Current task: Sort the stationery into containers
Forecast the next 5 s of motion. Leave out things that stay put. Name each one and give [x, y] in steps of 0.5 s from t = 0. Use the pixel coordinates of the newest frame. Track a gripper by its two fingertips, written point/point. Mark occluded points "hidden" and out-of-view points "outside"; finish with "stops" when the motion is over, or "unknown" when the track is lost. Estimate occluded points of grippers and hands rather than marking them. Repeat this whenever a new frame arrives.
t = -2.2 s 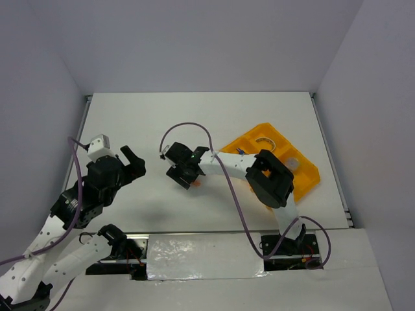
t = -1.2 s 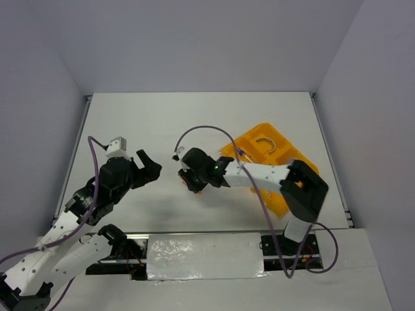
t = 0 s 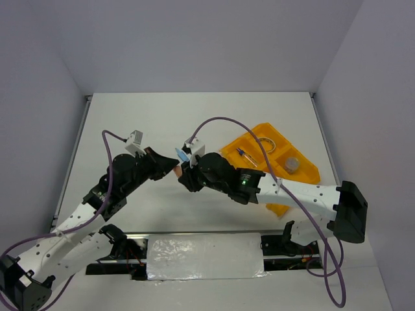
orange highlighter: [173, 167] [173, 167] [173, 167] [173, 167] [173, 167] [173, 167] [176, 160] [173, 166] [168, 170] [166, 175] [167, 174]
robot's left gripper: [176, 160]/[176, 160] [166, 160]/[166, 160] [164, 149]/[164, 149] [172, 155]/[172, 155] [172, 155]/[172, 155] [173, 157]/[173, 156] [171, 170]/[176, 158] [176, 178]/[176, 164] [175, 176]/[173, 163] [172, 169]/[170, 159] [167, 161]/[166, 157]
robot's right gripper: [179, 179]/[184, 176] [172, 182]/[176, 178] [179, 188]/[192, 178] [180, 178]/[188, 175] [174, 178]/[180, 176] [174, 172]/[174, 172] [175, 165]/[177, 165] [172, 170]/[174, 170] [168, 174]/[170, 173] [169, 186]/[171, 185] [172, 184]/[174, 183]

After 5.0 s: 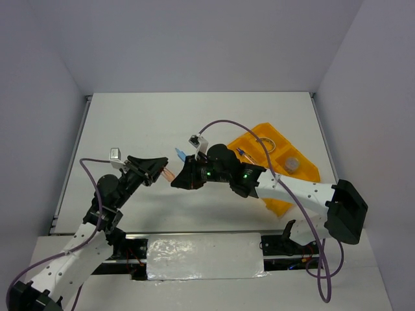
orange highlighter: [167, 174] [167, 174] [162, 169] [152, 161] [160, 163] hidden hidden [267, 184] stops
robot's left gripper: [166, 161]/[166, 158] [168, 161]/[168, 158] [166, 158]/[166, 155] [153, 148]/[152, 146] [155, 151]/[165, 142] [145, 152]/[161, 142] [148, 157]/[165, 147] [152, 161]/[168, 151] [170, 164]/[188, 155] [175, 163]/[191, 155] [176, 160]/[181, 157]
robot's right gripper: [172, 184]/[174, 183] [173, 184]/[174, 183] [163, 173]/[165, 173] [149, 164]/[151, 164] [172, 166]/[174, 165] [256, 156]/[259, 156] [270, 172]/[274, 172] [262, 171]/[283, 174] [252, 167]/[272, 168] [249, 173]/[268, 171] [247, 173]/[266, 171]

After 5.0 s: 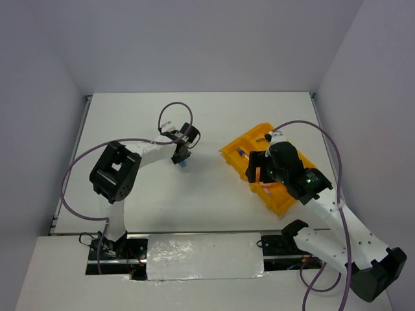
blue highlighter: [180, 157] [179, 165] [183, 159] [180, 156] [181, 157] [190, 164] [191, 175] [191, 181] [190, 181] [190, 174] [199, 177]
robot's left gripper: [176, 160]/[181, 157] [184, 165]/[189, 162] [179, 162]/[184, 159] [178, 161]/[183, 158] [170, 164]/[188, 156] [170, 153]/[183, 165] [192, 168]/[194, 178] [190, 173]/[191, 175] [186, 174]/[187, 176] [188, 169]/[188, 171] [200, 173]/[200, 175]
robot's right gripper: [247, 173]/[265, 171] [215, 183]/[228, 177] [184, 177]/[193, 170] [176, 169]/[184, 165] [180, 167]/[182, 166] [194, 174]/[195, 172] [194, 188]/[194, 186] [194, 191]/[194, 189] [199, 203]/[199, 188] [204, 203]/[207, 184] [197, 198]/[199, 181]

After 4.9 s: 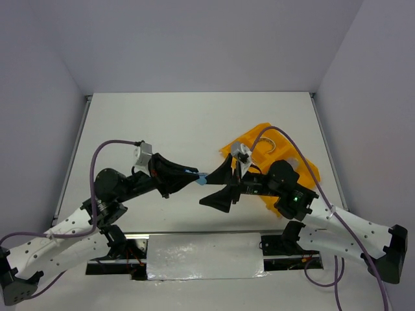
blue highlighter: [198, 177] [201, 178] [200, 176] [200, 174] [203, 162] [191, 160] hidden [167, 172] [169, 170] [173, 168] [175, 165]
robot's left gripper: [197, 172]/[198, 174] [202, 174]/[202, 176] [203, 174]/[204, 176] [202, 164]/[208, 182] [185, 163]/[198, 162] [169, 176]/[178, 165] [181, 177]/[182, 162] [176, 169]/[175, 157] [168, 161]/[170, 154] [163, 159]/[165, 154] [165, 154]/[165, 152]
robot's right gripper: [199, 199]/[201, 181] [197, 192]/[198, 183] [197, 186]/[197, 183] [196, 183]/[197, 180] [198, 162]/[201, 161] [187, 171]/[189, 173] [172, 178]/[174, 179] [167, 182]/[168, 183] [171, 183]/[173, 183] [176, 182]/[178, 182] [178, 182]/[179, 182]

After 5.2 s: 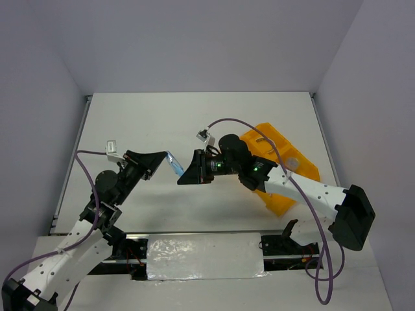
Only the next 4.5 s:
blue highlighter: [175, 164] [169, 158] [160, 134] [163, 115] hidden hidden [275, 190] [281, 200] stops
robot's left gripper: [165, 154]/[165, 152] [162, 148]/[162, 146] [153, 148]/[153, 147] [159, 162]/[161, 162] [134, 161]/[154, 157] [128, 164]/[150, 162] [130, 164]/[152, 162] [111, 151]/[137, 145] [59, 164]/[87, 150] [57, 171]/[84, 158]
robot's right gripper: [178, 182]/[180, 182] [171, 175]/[173, 175] [152, 156]/[154, 157] [174, 140]/[176, 140] [253, 175]/[257, 175] [267, 185]/[271, 185] [262, 182]/[278, 184] [274, 143]/[299, 146] [315, 160]/[344, 165] [315, 166]/[344, 170]

